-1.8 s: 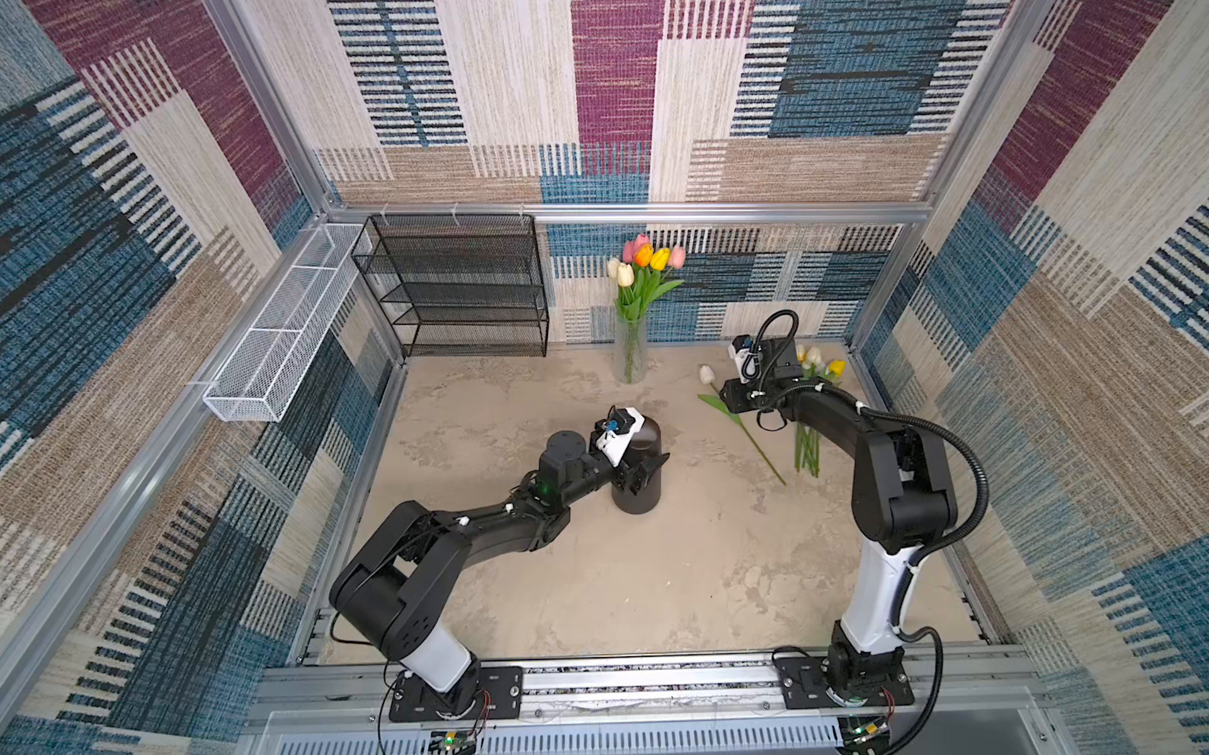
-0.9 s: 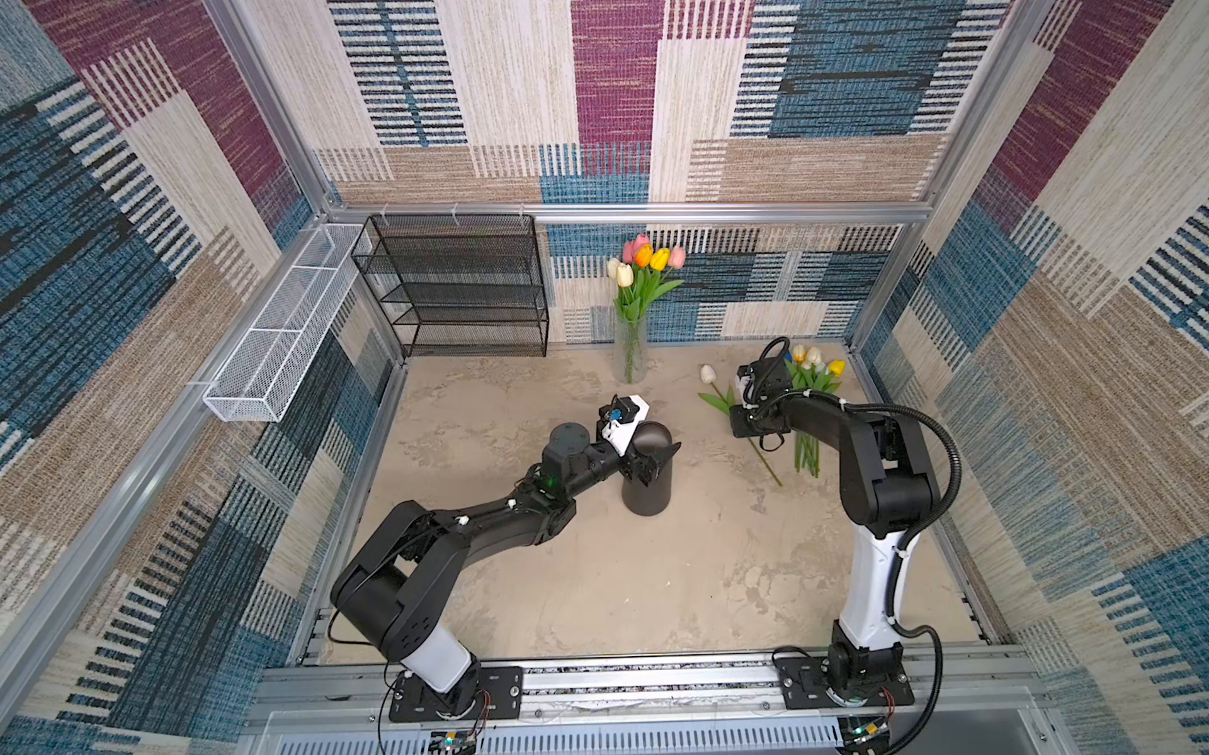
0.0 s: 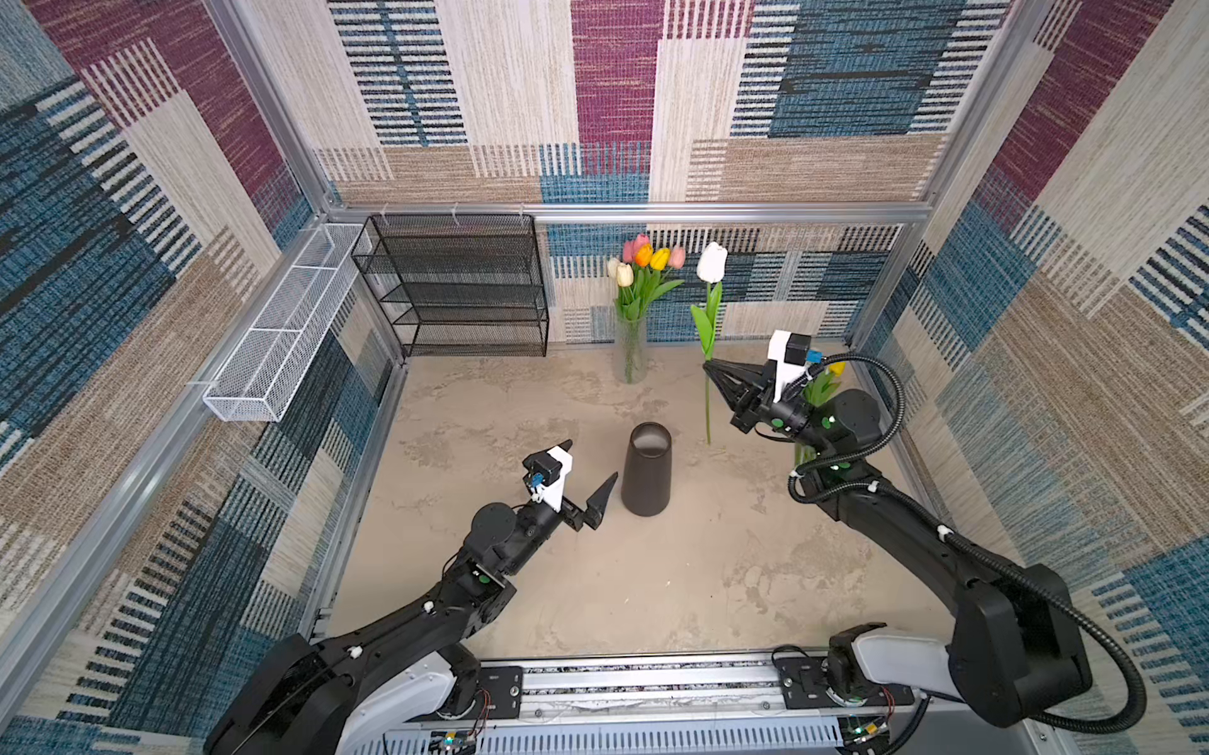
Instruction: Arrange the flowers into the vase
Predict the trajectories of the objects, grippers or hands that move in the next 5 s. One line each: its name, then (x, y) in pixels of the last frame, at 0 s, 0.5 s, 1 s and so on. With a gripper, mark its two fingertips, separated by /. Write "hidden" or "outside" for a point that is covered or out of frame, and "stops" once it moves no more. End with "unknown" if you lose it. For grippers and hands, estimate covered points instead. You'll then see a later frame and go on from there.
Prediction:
white tulip: (708, 344) (674, 344) (646, 372) (634, 423) stops
white tulip: (812, 410) (812, 410) (812, 410) (812, 410) (812, 410) (812, 410) (812, 408) (807, 389) (733, 411) (727, 445) (728, 446)
bluish-white tulip: (808, 415) (808, 415) (808, 415) (808, 415) (808, 415) (808, 415) (807, 414) (798, 401) (727, 419) (720, 462) (720, 462)
white tulip: (808, 413) (808, 413) (808, 413) (808, 413) (808, 413) (808, 413) (807, 412) (800, 400) (729, 421) (716, 461) (716, 461)
robot's left gripper: (572, 443)/(616, 474) (573, 442)/(617, 472) (570, 446)/(614, 475) (572, 443)/(616, 472) (577, 433)/(620, 474) (596, 447)/(633, 488) stops
robot's right gripper: (706, 363)/(707, 363) (662, 358)/(662, 357) (647, 391)/(647, 390) (640, 404)/(649, 386) (766, 318)/(788, 314) (821, 402)/(834, 406) (812, 414)/(816, 416) (811, 389)/(812, 389) (735, 414)/(736, 414) (724, 440)/(732, 441) (726, 438)/(737, 439)

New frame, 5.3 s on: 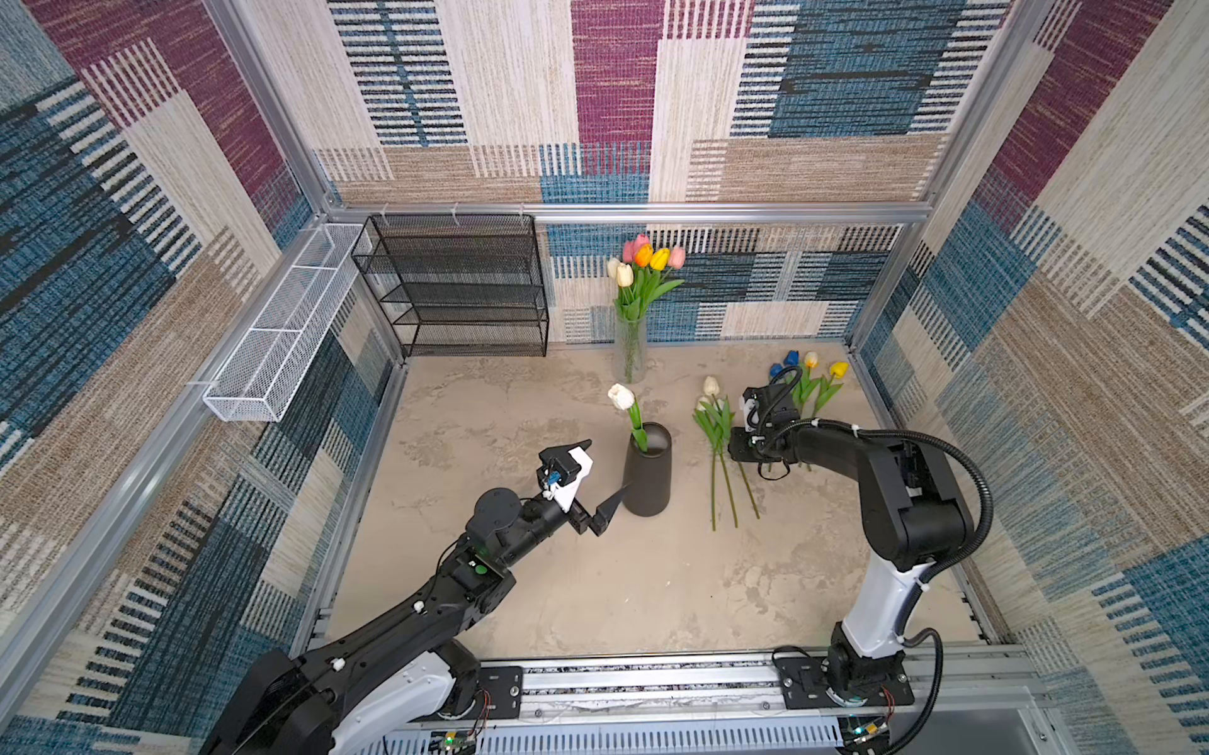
white tulip: (731, 447) (734, 390) (730, 346) (698, 361) (666, 375) (650, 404) (646, 427) stops
robot's left gripper: (591, 443)/(630, 484) (589, 443)/(628, 485) (583, 444)/(624, 485) (583, 451)/(622, 491) (582, 452)/(621, 492) (581, 451)/(622, 490) (584, 449)/(623, 487) (585, 453)/(624, 490) (586, 454)/(625, 492) (597, 465)/(631, 510) (597, 464)/(631, 509)
robot's right gripper: (729, 449)/(740, 450) (740, 411)/(741, 411) (714, 353)/(714, 352) (671, 353)/(671, 352) (653, 383)/(654, 381) (649, 402)/(657, 389) (696, 365)/(724, 353) (714, 438)/(725, 438) (711, 458)/(723, 459) (711, 458)/(717, 459) (720, 441)/(721, 441)

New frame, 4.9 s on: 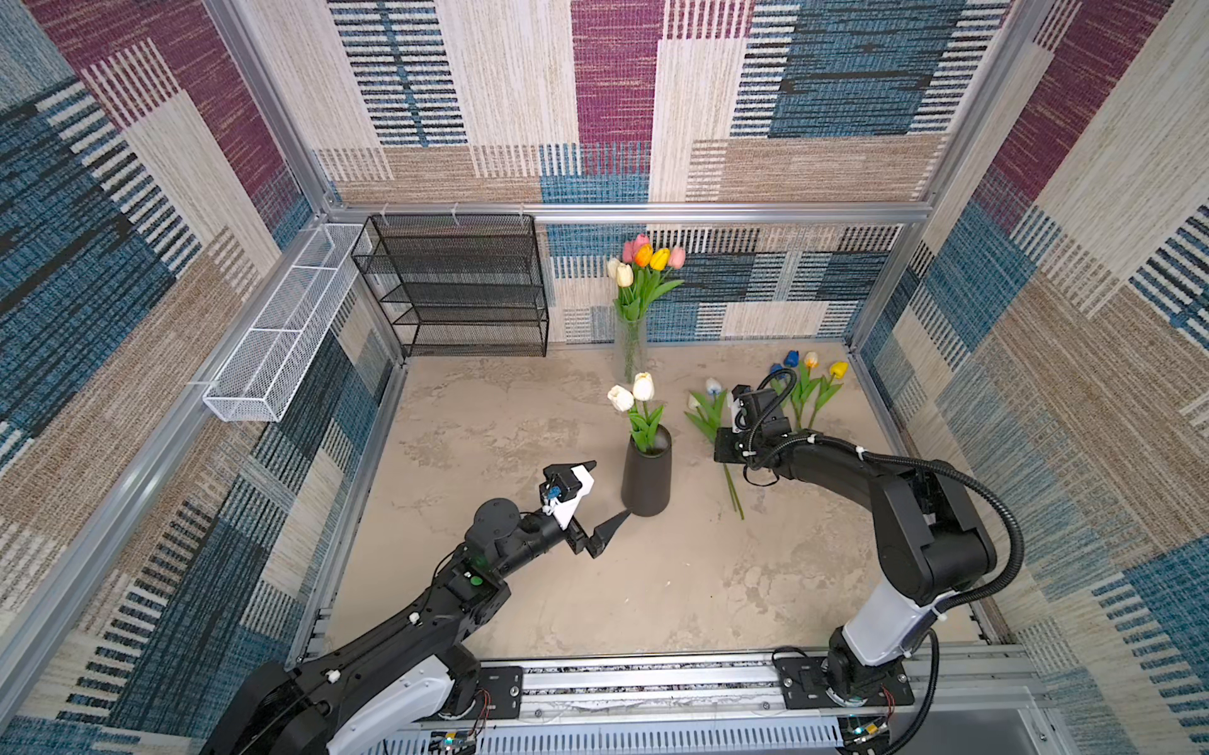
bluish-white tulip: (722, 445) (723, 411) (739, 351) (698, 347) (671, 364) (654, 389) (657, 427) stops
robot's right gripper: (719, 445)/(720, 445) (724, 416)/(725, 416) (727, 377)/(728, 376) (685, 371)/(685, 370) (662, 385)/(663, 384) (655, 405)/(656, 404) (665, 415)/(671, 405) (726, 353)/(749, 337) (712, 392)/(730, 391) (705, 445)/(722, 443) (716, 444)/(718, 444)

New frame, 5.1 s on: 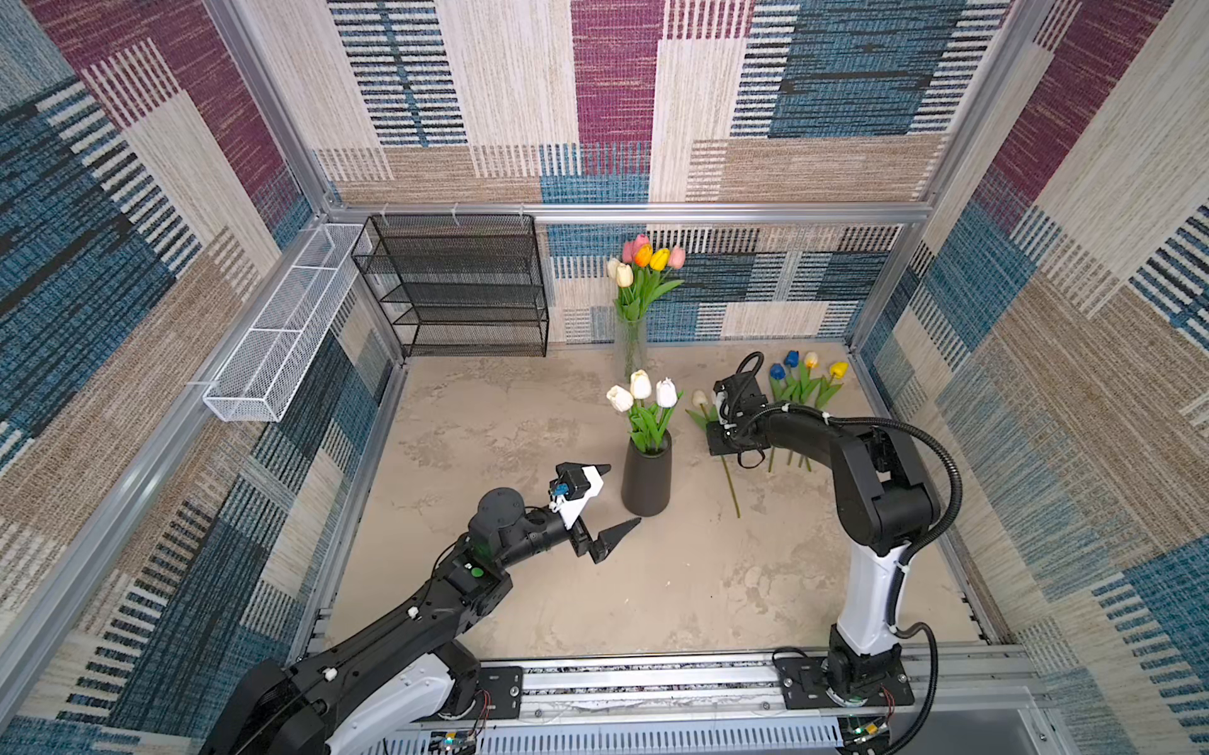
white tulip: (716, 453) (721, 397) (721, 370) (697, 377) (668, 388) (649, 405) (646, 441) stops
robot's right gripper: (716, 443)/(717, 443) (715, 382)/(716, 382) (718, 371)/(718, 370) (673, 381)/(673, 380) (663, 380)/(664, 378) (650, 402)/(652, 398) (655, 427)/(667, 408) (738, 343)/(761, 333) (786, 385)/(800, 390) (773, 411)/(786, 415) (774, 413)/(775, 413)

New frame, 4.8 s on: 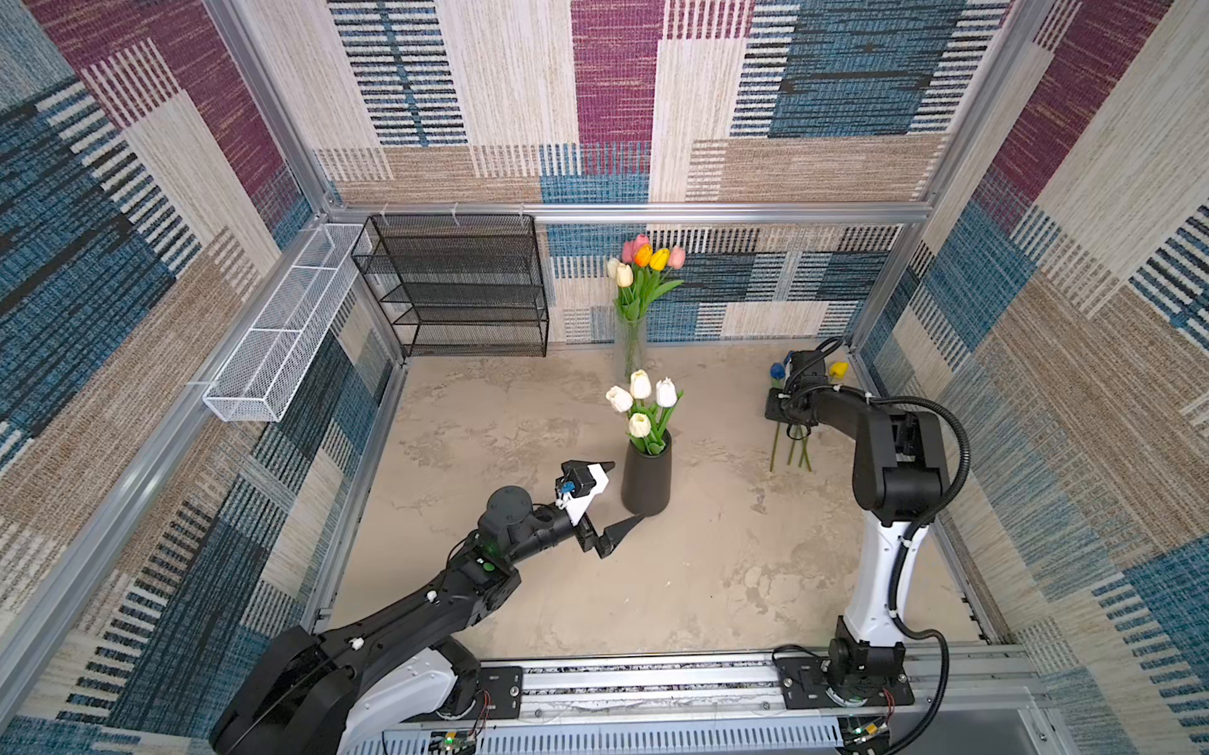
blue tulip: (776, 417) (765, 385) (749, 360) (718, 366) (687, 373) (669, 388) (661, 408) (653, 428) stops
robot's left gripper: (614, 466)/(643, 515) (608, 462)/(639, 512) (600, 459)/(634, 506) (597, 456)/(632, 502) (594, 456)/(630, 501) (596, 457)/(632, 502) (598, 455)/(633, 500) (597, 455)/(633, 500) (597, 455)/(633, 500) (613, 458)/(641, 508) (638, 496)/(660, 551)
robot's right gripper: (777, 411)/(780, 411) (764, 377)/(766, 378) (741, 358)/(742, 356) (698, 363)/(699, 362) (673, 370)/(674, 369) (669, 379)/(670, 377) (660, 396)/(661, 392) (666, 407)/(672, 395) (685, 408)/(699, 387) (771, 305)/(795, 302) (796, 385)/(811, 390)

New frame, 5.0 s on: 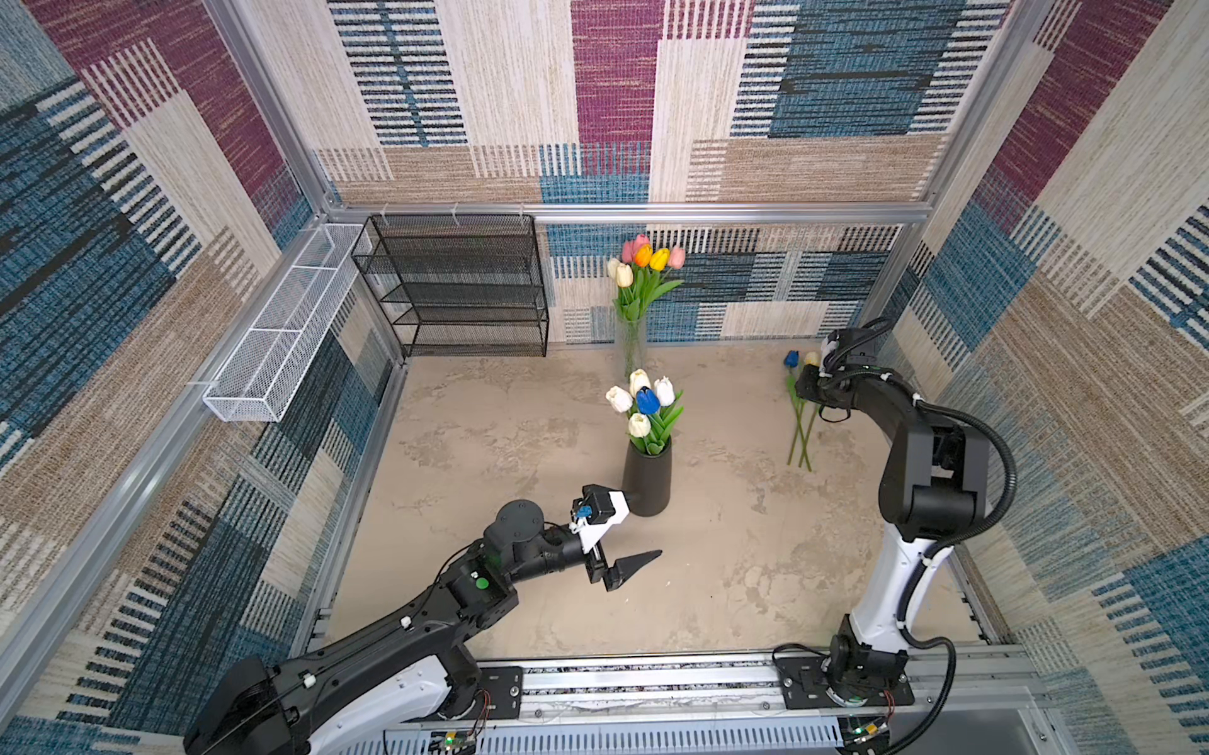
cream-yellow tulip: (803, 410) (803, 410) (799, 408) (798, 404) (797, 401) (783, 357) (745, 347) (713, 360) (698, 359) (682, 373) (661, 400)
robot's left gripper: (638, 496)/(660, 551) (636, 495)/(658, 548) (638, 493)/(661, 546) (640, 490)/(663, 543) (642, 488)/(665, 541) (640, 484)/(664, 537) (604, 459)/(640, 505) stops
robot's right gripper: (796, 385)/(811, 390) (796, 403)/(806, 407) (798, 406)/(801, 407) (803, 401)/(804, 401) (798, 399)/(799, 399) (797, 374)/(798, 374) (725, 364)/(725, 363) (693, 385)/(694, 384) (684, 377)/(685, 376) (675, 390)/(675, 389) (664, 413)/(664, 411)

